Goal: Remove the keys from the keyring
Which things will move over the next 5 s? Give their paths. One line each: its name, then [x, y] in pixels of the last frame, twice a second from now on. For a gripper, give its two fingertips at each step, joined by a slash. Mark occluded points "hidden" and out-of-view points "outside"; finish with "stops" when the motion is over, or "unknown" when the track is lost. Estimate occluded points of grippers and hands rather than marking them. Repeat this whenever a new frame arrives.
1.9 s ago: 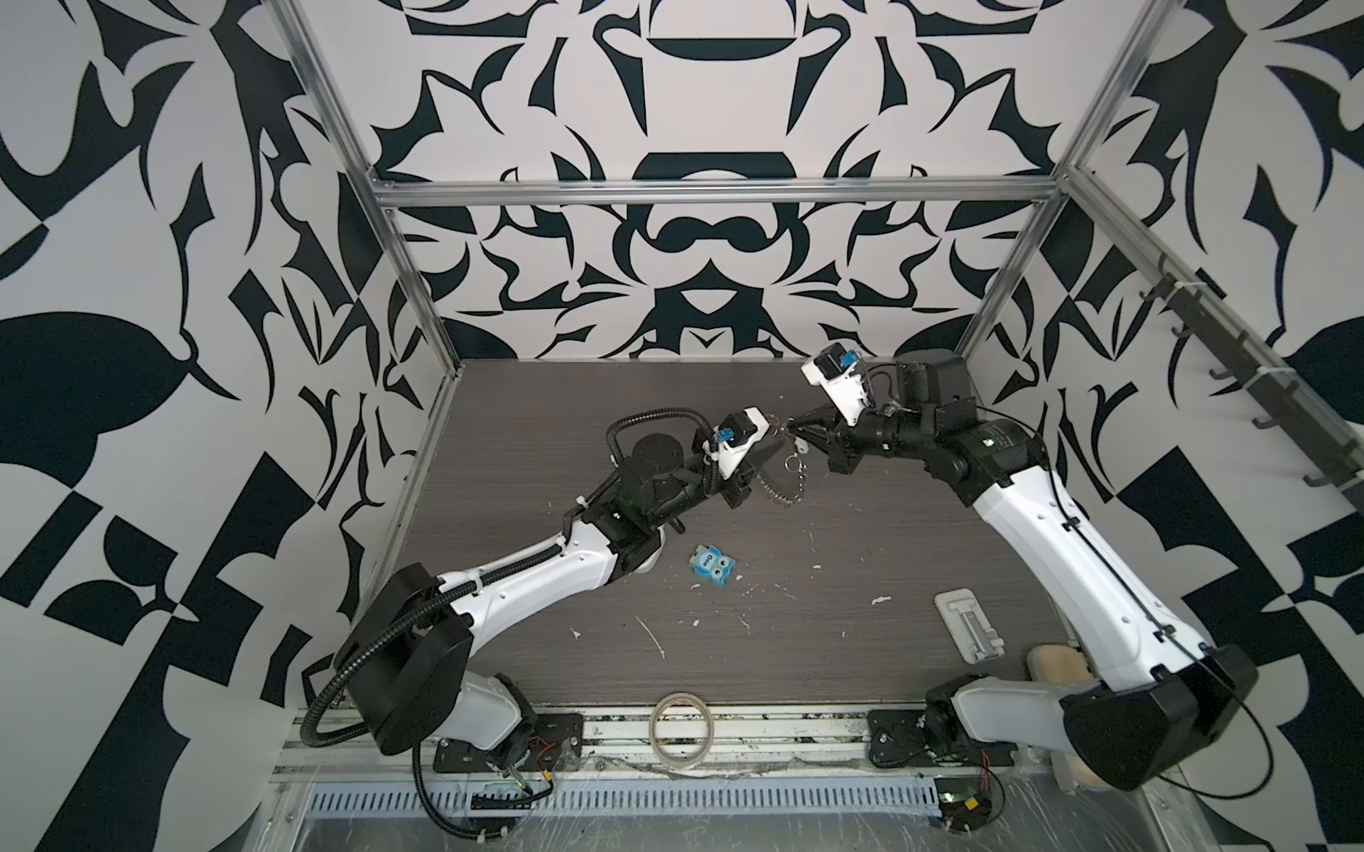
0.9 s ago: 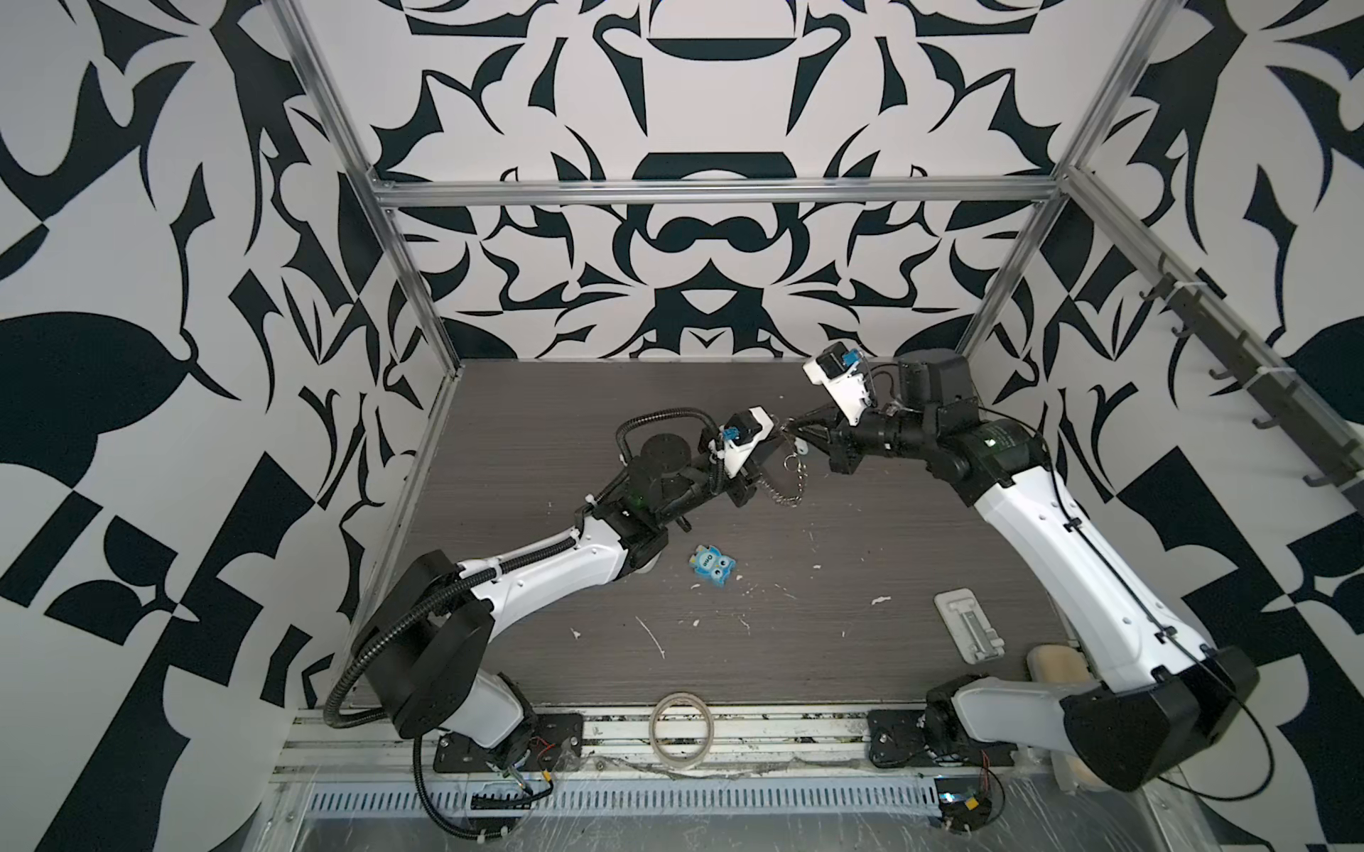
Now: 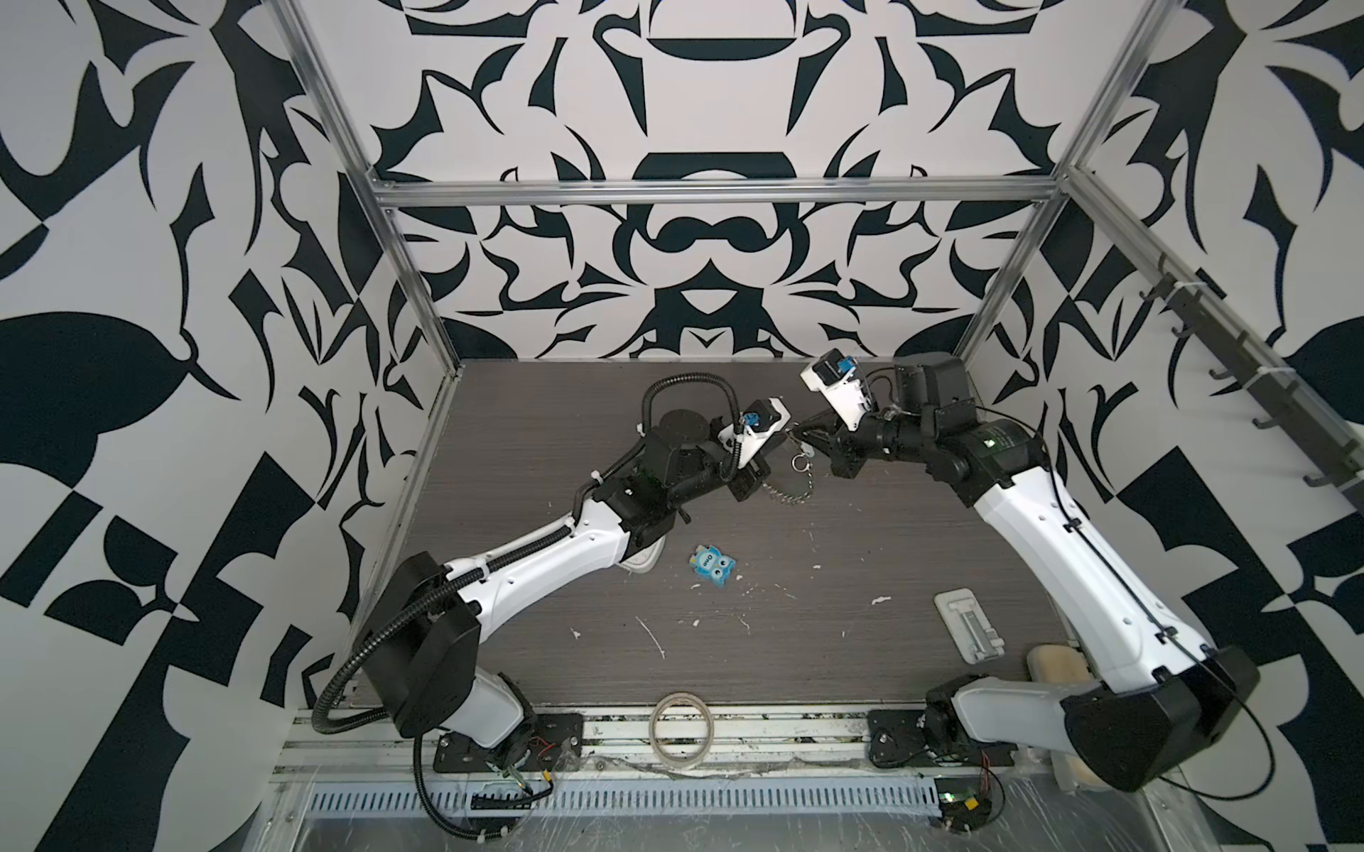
robot's left gripper: [784, 436]/[784, 436] [775, 442]/[775, 442] [777, 434]/[778, 435] [764, 429]/[774, 443] [767, 435]/[777, 448] [775, 439]/[775, 439] [780, 434]/[780, 435] [774, 439]/[774, 439] [774, 438]/[778, 443] [761, 445]/[771, 462] [751, 440]/[758, 454]

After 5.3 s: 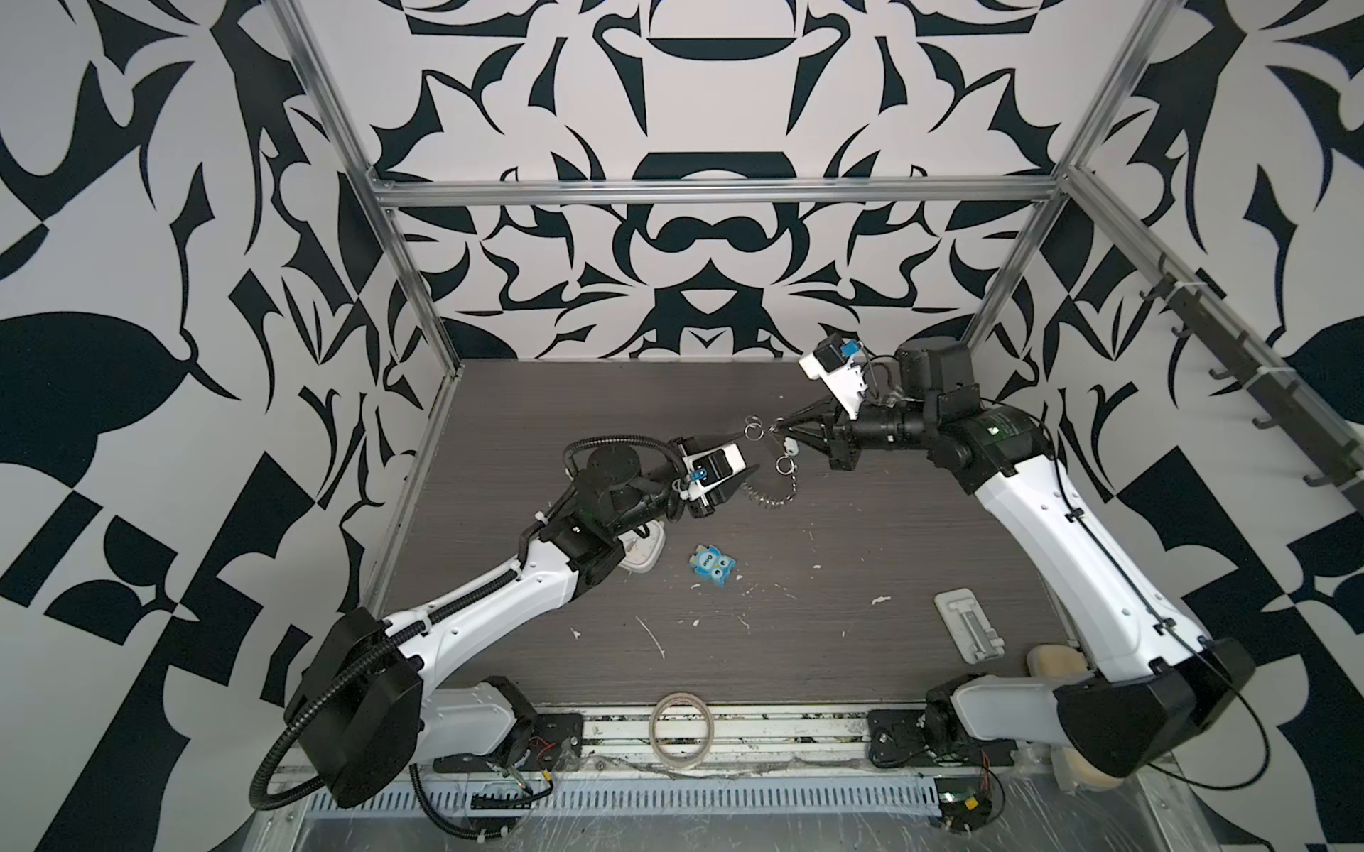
metal disc keyring with small rings: [767, 462] [761, 452] [757, 445] [759, 445] [759, 445] [763, 443] [768, 438] stops
robot's left gripper: [743, 434]/[756, 464] [741, 424]/[752, 442] [749, 422]/[755, 432] [757, 408]/[764, 418] [759, 408]/[767, 419] stops

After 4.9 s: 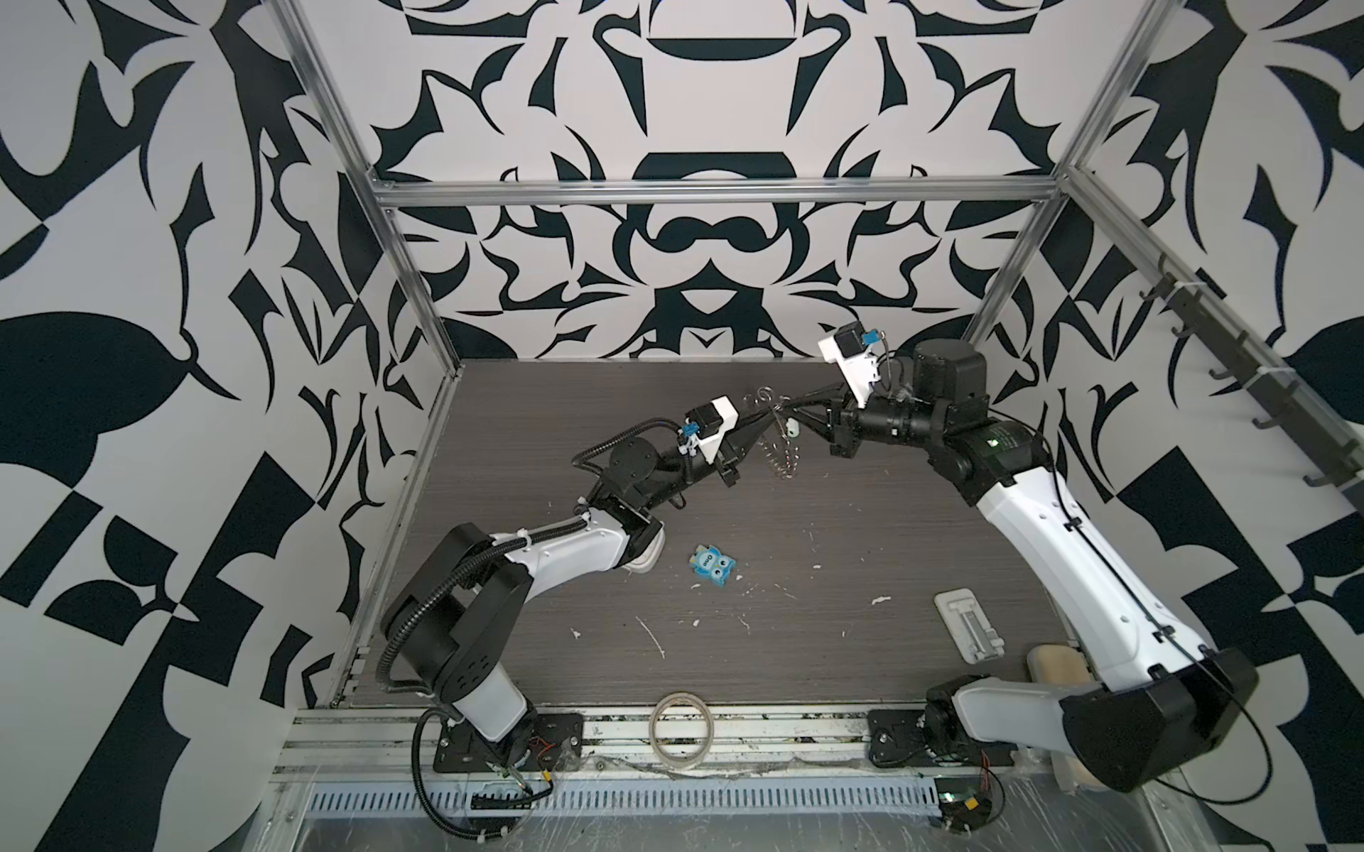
metal disc keyring with small rings: [778, 432] [775, 435] [772, 439] [770, 441] [763, 449] [761, 451] [759, 453] [762, 466] [776, 497] stops
key with pale green tag: [791, 422] [790, 422] [789, 426] [785, 432] [776, 436] [773, 437] [770, 437] hidden hidden hidden [840, 535]
robot's left gripper: [769, 409]/[775, 417] [772, 412]/[774, 415] [769, 416]/[769, 417] [762, 420]/[762, 420] [755, 428]/[755, 428] [752, 429]/[752, 429] [751, 426]/[752, 427] [751, 397]/[751, 397] [715, 391]/[715, 391] [664, 415]/[706, 435] [628, 439]/[675, 452]
robot's right gripper: [781, 410]/[781, 409] [780, 410]/[781, 409] [778, 412]/[778, 411] [771, 419]/[771, 418] [758, 425]/[758, 425] [754, 430]/[754, 429] [755, 429]/[755, 428] [746, 455]/[746, 454] [768, 451]/[768, 450] [812, 468]/[812, 468] [828, 520]/[834, 521]

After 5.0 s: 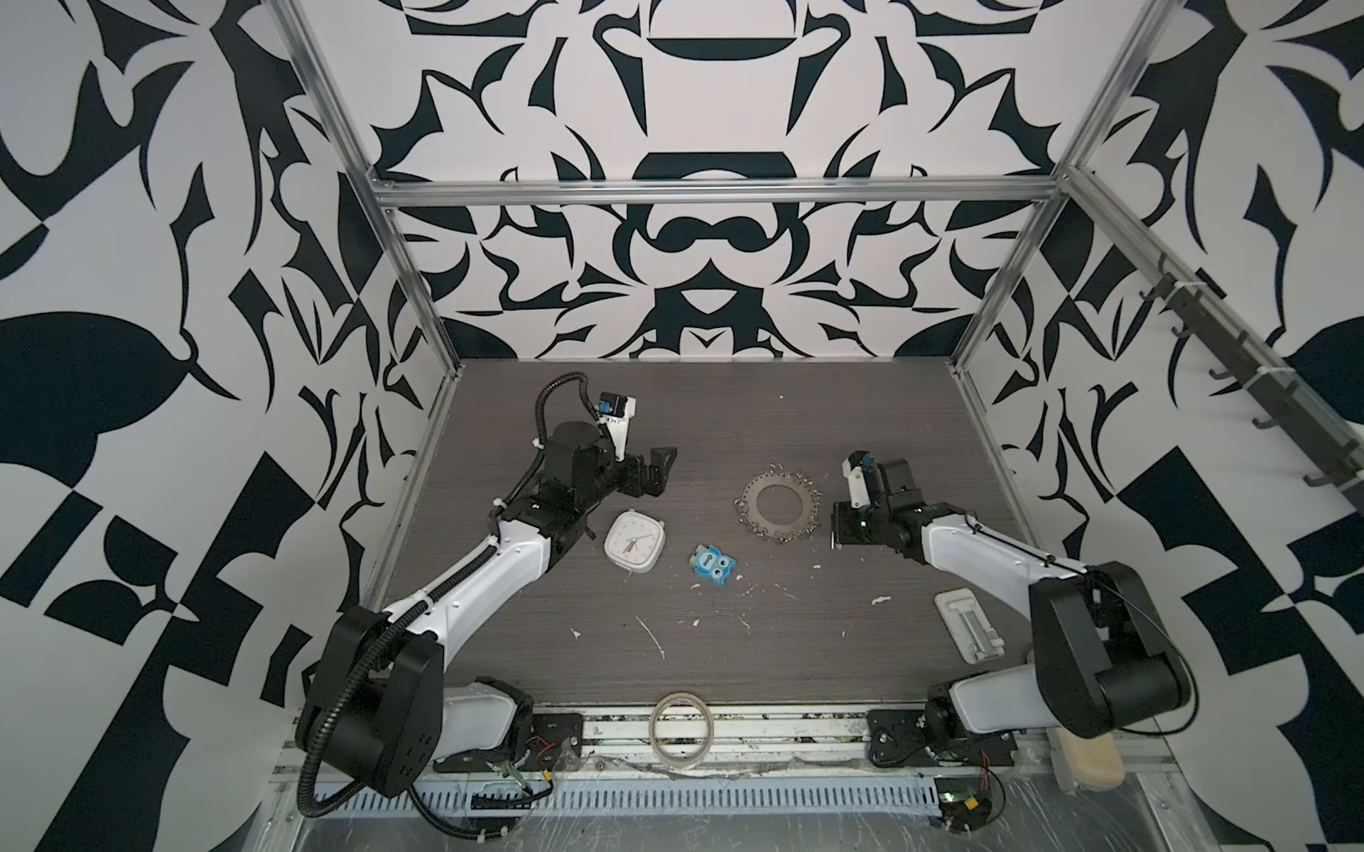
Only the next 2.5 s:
robot's left gripper: [628, 439]/[675, 452] [578, 428]/[632, 435] [470, 459]/[528, 445] [493, 510]/[547, 502] [478, 483]/[532, 469] [478, 486]/[531, 472]
robot's right gripper: [828, 520]/[834, 521] [826, 489]/[874, 490] [852, 488]/[904, 486] stops

